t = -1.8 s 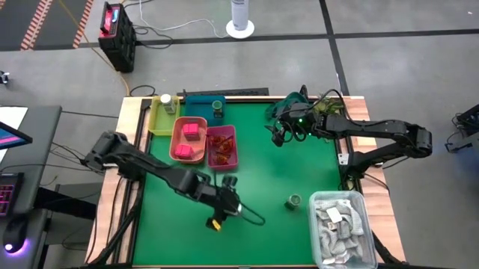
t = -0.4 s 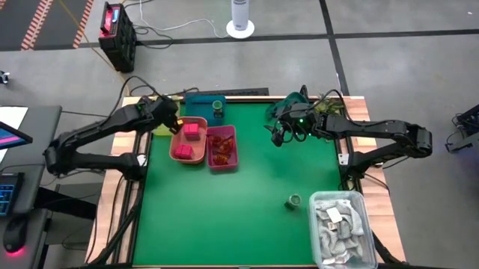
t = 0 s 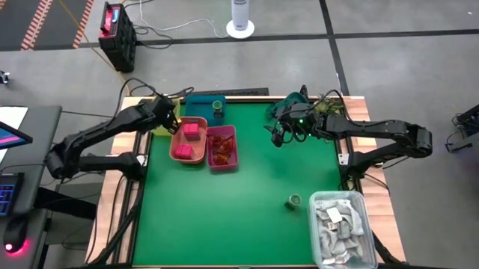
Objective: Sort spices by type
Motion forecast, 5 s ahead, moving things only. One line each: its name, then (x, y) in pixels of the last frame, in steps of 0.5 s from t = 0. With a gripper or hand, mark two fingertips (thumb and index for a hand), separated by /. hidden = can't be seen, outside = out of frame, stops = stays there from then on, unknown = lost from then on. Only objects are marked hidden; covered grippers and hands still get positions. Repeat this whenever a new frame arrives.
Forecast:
green-capped spice jar: (293, 203) (293, 203) (293, 203) (293, 203) (293, 203) hidden hidden hidden hidden hidden (244, 171)
robot's left gripper: (162, 110)/(170, 116) (161, 115)/(170, 121) (165, 103)/(176, 112) (192, 125)/(196, 138) (203, 133)/(207, 147) (204, 132)/(208, 146) (204, 133)/(208, 146) (204, 133)/(207, 147) (211, 144)/(212, 158) (229, 151)/(229, 165) (242, 153)/(242, 168)
robot's right gripper: (263, 125)/(270, 113) (263, 125)/(270, 113) (263, 125)/(270, 113) (266, 136)/(272, 123) (276, 177)/(281, 163) (289, 205)/(295, 191) (292, 207)/(300, 193) (291, 207)/(297, 195) (283, 192)/(287, 182) (261, 173)/(263, 162) (248, 174)/(250, 162)

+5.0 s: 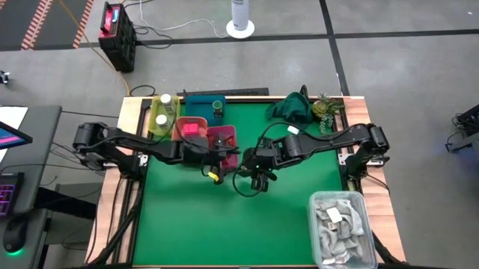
green-capped spice jar: (244, 171) (239, 170) (237, 172) (233, 172) (231, 172) (231, 171) (228, 165) (227, 161) stops
robot's left gripper: (242, 153)/(242, 168) (243, 157)/(243, 171) (238, 162)/(237, 177) (240, 158)/(239, 177) (240, 161)/(239, 176) (240, 163)/(238, 174) (232, 154)/(232, 165) (234, 157)/(233, 169) (234, 155)/(233, 167) (230, 147)/(229, 165) (231, 144)/(230, 162)
robot's right gripper: (248, 174)/(250, 162) (241, 174)/(243, 162) (238, 173)/(239, 161) (233, 173)/(233, 161) (229, 174)/(230, 161) (230, 175)/(231, 158) (241, 174)/(244, 157) (229, 168)/(232, 151) stops

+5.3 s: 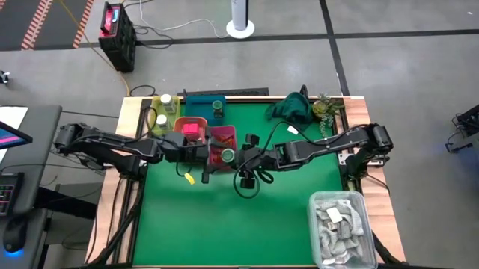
green-capped spice jar: (228, 158) (229, 158) (214, 127) (203, 101) (201, 98) (200, 102) (199, 105) stops
robot's left gripper: (234, 148)/(234, 162) (235, 150)/(235, 162) (218, 120)/(220, 130) (200, 88)/(206, 93) (201, 90)/(208, 94) (198, 96)/(206, 100) (198, 97)/(207, 102) (194, 90)/(204, 97) (200, 116)/(205, 127) (197, 135)/(200, 146) (192, 140)/(195, 151)
robot's right gripper: (231, 167)/(233, 156) (232, 170)/(233, 154) (252, 159)/(256, 141) (253, 146)/(260, 130) (248, 148)/(254, 131) (247, 153)/(253, 136) (248, 153)/(253, 136) (249, 150)/(254, 133) (265, 133)/(273, 119) (277, 131)/(284, 119) (293, 129)/(299, 118)

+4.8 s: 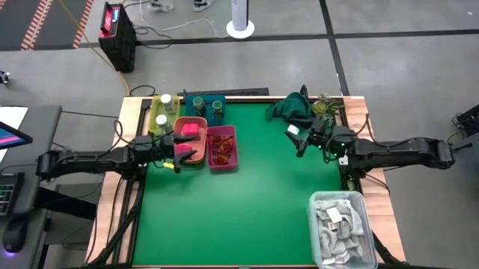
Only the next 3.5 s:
human hand: outside outside outside outside outside outside (4, 249)/(19, 250) (0, 235)/(13, 225)
robot's right gripper: (285, 130)/(292, 119) (302, 131)/(309, 120) (303, 135)/(309, 125) stops

